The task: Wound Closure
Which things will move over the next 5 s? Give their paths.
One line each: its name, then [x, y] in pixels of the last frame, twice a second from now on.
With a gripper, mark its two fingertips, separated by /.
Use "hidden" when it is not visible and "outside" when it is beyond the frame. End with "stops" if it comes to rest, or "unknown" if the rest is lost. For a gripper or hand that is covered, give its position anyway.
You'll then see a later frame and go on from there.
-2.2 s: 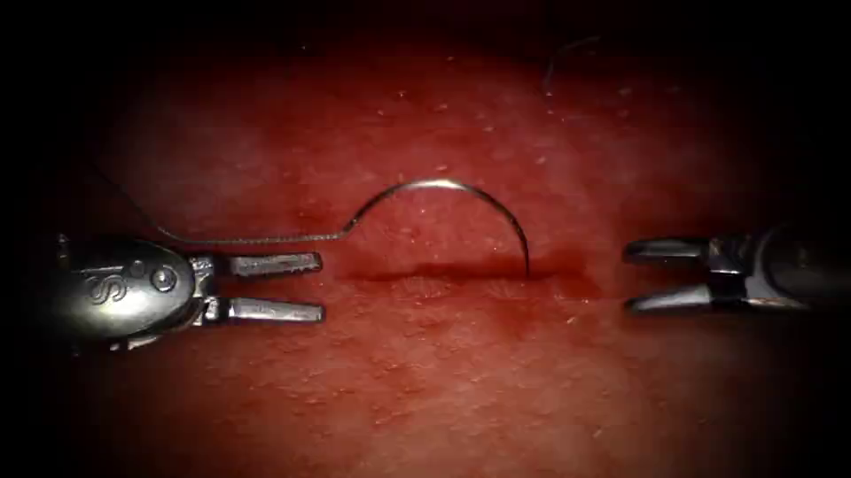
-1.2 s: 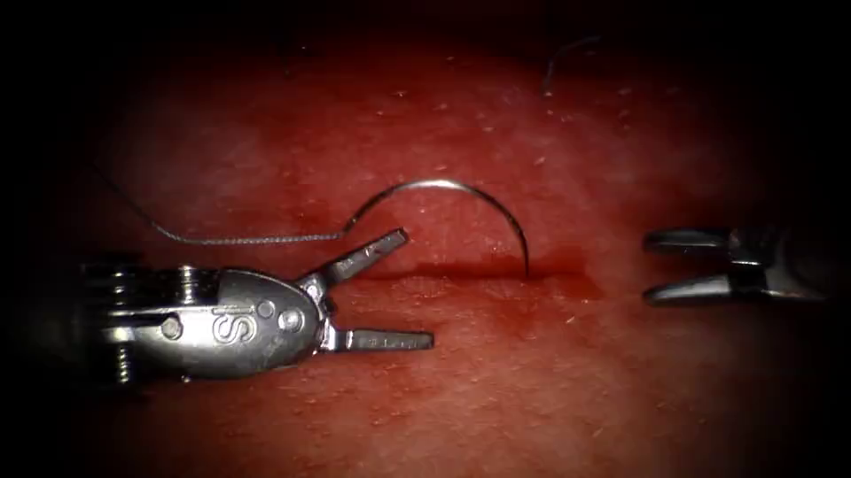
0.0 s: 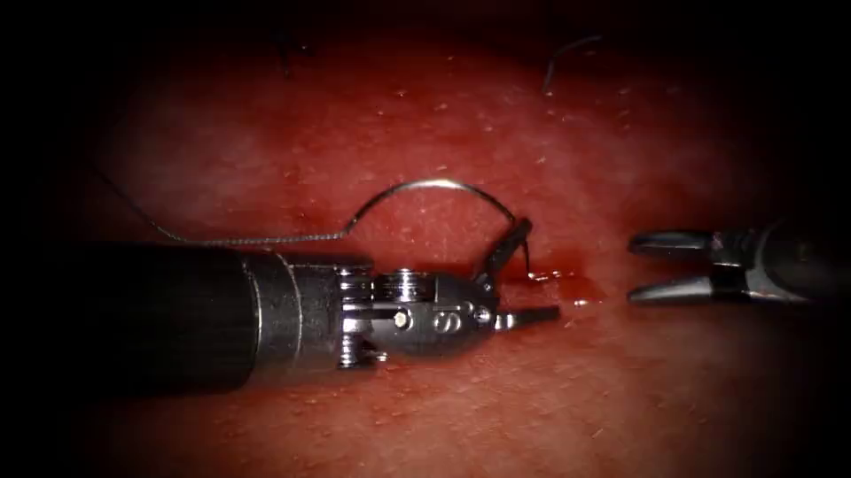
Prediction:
curved metal suture needle: [445, 206] [445, 206] [438, 224] [413, 244] [347, 281] [334, 325] [364, 325] [377, 326] [379, 328] [380, 329] [416, 300]
blue-grey suture thread: [206, 232] [206, 232] [250, 167] [271, 115] [231, 115] [249, 110] [290, 107] [311, 105] [320, 102] [328, 99] [385, 75]
left gripper: [527, 223]/[560, 313] [523, 204]/[555, 291] [523, 219]/[541, 268] [514, 244]/[520, 263] [467, 318]/[465, 341] [438, 393]/[429, 417] [470, 403]/[459, 428] [484, 410]/[472, 435] [486, 414]/[474, 439] [489, 417]/[476, 443] [491, 351]/[439, 466]
right gripper: [629, 243]/[628, 296] [628, 243]/[626, 296] [625, 245]/[624, 298] [626, 245]/[625, 297] [605, 220]/[604, 285] [520, 177]/[516, 268] [394, 147]/[382, 248] [332, 148]/[320, 237] [314, 169]/[306, 231] [296, 190]/[293, 226] [340, 151]/[335, 179]

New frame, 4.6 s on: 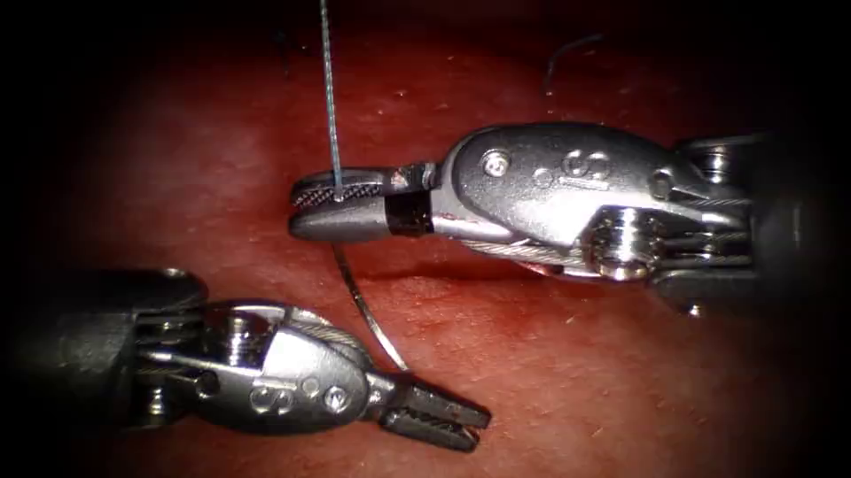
curved metal suture needle: [380, 329] [425, 293] [457, 263] [459, 259] [446, 230] [445, 220] [463, 234] [483, 248] [501, 258] [457, 222] [411, 186]
blue-grey suture thread: [330, 98] [398, 69] [463, 50] [469, 49] [454, 35] [461, 28] [486, 35] [506, 45] [527, 54] [500, 56] [465, 61]
left gripper: [489, 418]/[476, 443] [492, 334]/[430, 472] [504, 278]/[461, 416] [518, 304]/[499, 361] [508, 292]/[499, 318] [504, 288]/[496, 314] [491, 274]/[483, 346] [464, 238]/[454, 386] [400, 216]/[402, 439] [376, 257]/[385, 392] [398, 297]/[401, 325]
right gripper: [293, 194]/[290, 224] [352, 141]/[346, 168] [411, 109]/[402, 134] [416, 106]/[406, 130] [449, 91]/[428, 153] [465, 101]/[442, 179] [455, 122]/[440, 181] [445, 135]/[437, 174] [439, 142]/[435, 167] [402, 104]/[397, 132] [361, 70]/[356, 101]

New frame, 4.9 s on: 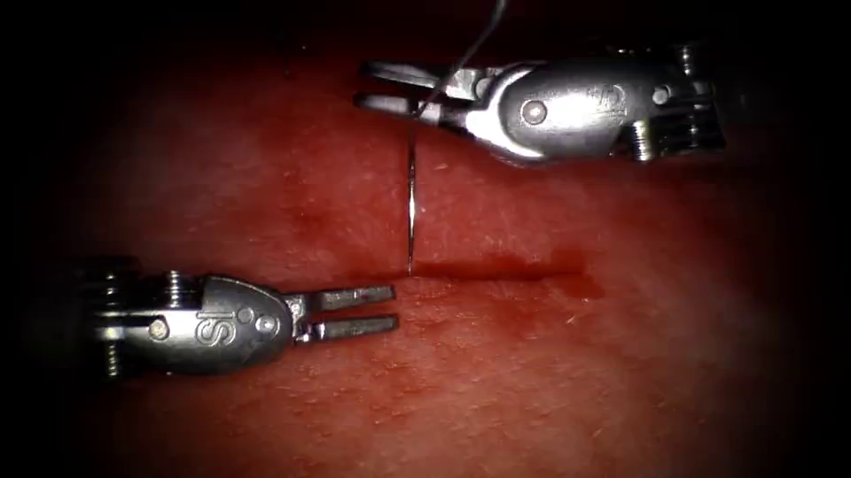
curved metal suture needle: [412, 189] [408, 178] [404, 167] [406, 195] [412, 226] [398, 230] [384, 235] [381, 234] [392, 220] [394, 213] [396, 206]
blue-grey suture thread: [468, 56] [453, 81] [439, 106] [414, 175] [392, 242] [366, 246] [339, 250] [357, 207] [420, 126] [418, 96] [416, 66]
left gripper: [395, 292]/[398, 323] [412, 317]/[414, 337] [429, 341]/[429, 351] [423, 342]/[423, 354] [415, 344]/[415, 357] [414, 345]/[414, 358] stops
right gripper: [362, 69]/[356, 100] [358, 76]/[353, 105] [354, 82]/[350, 110] [352, 119]/[348, 145] [358, 157]/[355, 181] [346, 167]/[345, 189] [335, 177]/[335, 198] [335, 186]/[333, 208] [351, 167]/[346, 193] [355, 145]/[348, 168] [358, 123]/[350, 142]

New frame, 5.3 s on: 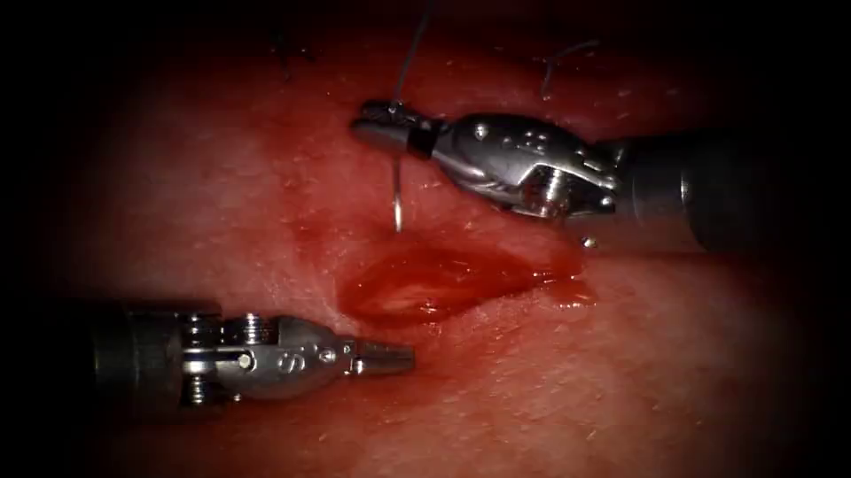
curved metal suture needle: [398, 202] [394, 230] [397, 255] [403, 282] [404, 267] [406, 252] [406, 269] stops
blue-grey suture thread: [415, 48] [396, 62] [404, 74] [429, 91] [425, 81] [422, 72] [436, 84] [426, 95] stops
left gripper: [414, 352]/[414, 365] [414, 353]/[414, 368] [412, 355]/[412, 368] [409, 354]/[407, 369] [411, 354]/[410, 368] [414, 353]/[414, 366] [409, 356]/[409, 369] [395, 359]/[393, 372] [389, 318]/[387, 396] [417, 309]/[416, 386] [437, 314]/[439, 354]
right gripper: [360, 110]/[351, 127] [352, 148]/[343, 163] [357, 182]/[348, 198] [372, 219]/[365, 237] [373, 188]/[366, 205] [374, 157]/[367, 173] [410, 162]/[400, 190] [473, 148]/[454, 205] [537, 140]/[519, 205] [541, 150]/[521, 214] [551, 163]/[530, 229]

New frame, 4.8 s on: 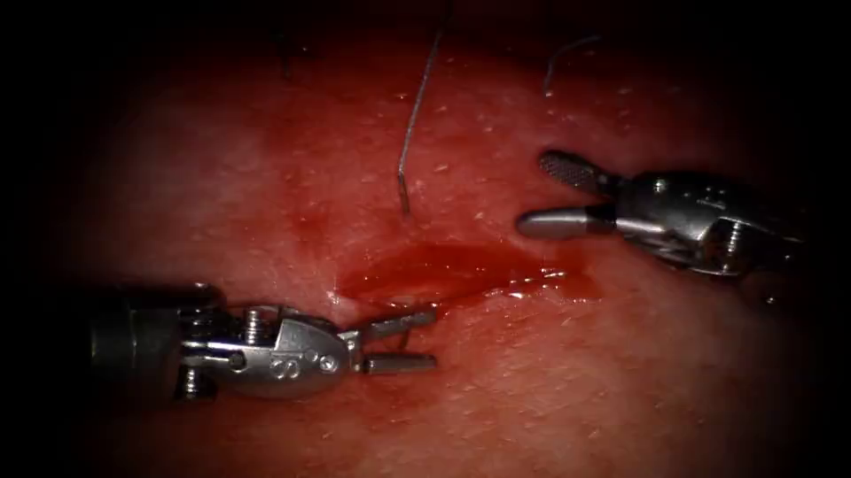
curved metal suture needle: [404, 268] [409, 277] [404, 311] [384, 377] [410, 312] [460, 304] [477, 311] [477, 315] [509, 292] [502, 306] [501, 306]
blue-grey suture thread: [424, 88] [422, 94] [420, 102] [369, 110] [361, 137] [370, 153] [372, 157] [372, 157] [384, 170] [387, 172] [393, 178]
left gripper: [435, 316]/[436, 362] [441, 312]/[443, 341] [444, 343]/[442, 369] [424, 419]/[420, 453] [444, 385]/[443, 421] [496, 381]/[492, 414] [514, 388]/[510, 419] [515, 397]/[509, 426] [420, 308]/[392, 476] [404, 313]/[396, 373] [417, 313]/[416, 328]
right gripper: [540, 159]/[517, 224] [569, 169]/[548, 237] [571, 200]/[561, 257] [577, 235]/[574, 273] [561, 230]/[557, 274] [524, 241]/[515, 277] [467, 259]/[452, 293] [444, 266]/[433, 283] [480, 236]/[469, 250] [467, 225]/[460, 245] [463, 206]/[459, 231]

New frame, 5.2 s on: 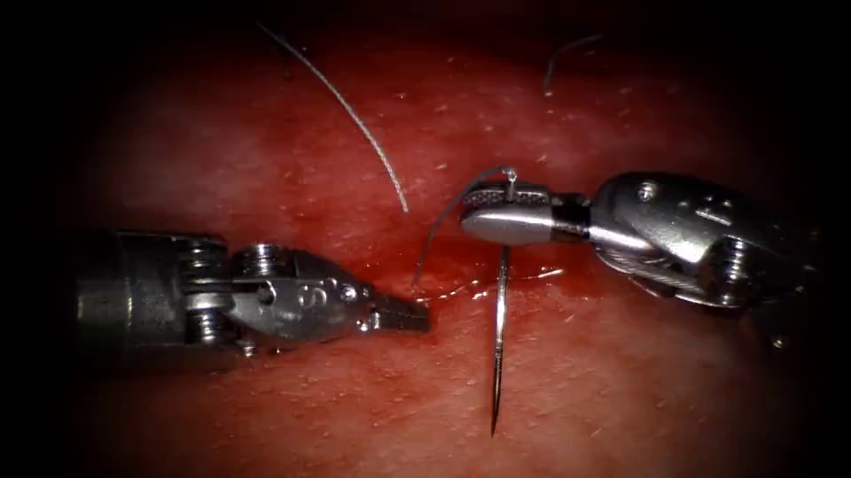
curved metal suture needle: [503, 301] [503, 303] [495, 282] [461, 263] [421, 245] [410, 250] [406, 262] [410, 276] stops
blue-grey suture thread: [396, 182] [396, 182] [396, 182] [389, 181] [381, 181] [377, 182] [375, 183] [376, 180] stops
left gripper: [429, 312]/[428, 327] [443, 288]/[439, 299] [412, 285]/[409, 294] [392, 301]/[388, 311] [374, 322]/[369, 333] [370, 333]/[364, 344] [369, 341]/[363, 354] [364, 353]/[361, 369] [391, 392]/[389, 407] [401, 409]/[399, 423] [405, 419]/[403, 432]
right gripper: [464, 197]/[461, 223] [465, 197]/[463, 223] [461, 173]/[457, 200] [425, 157]/[421, 185] [381, 144]/[377, 171] [367, 149]/[363, 177] [362, 163]/[358, 191] [363, 189]/[361, 215] [364, 193]/[363, 217] [369, 188]/[367, 212] [375, 182]/[373, 206]

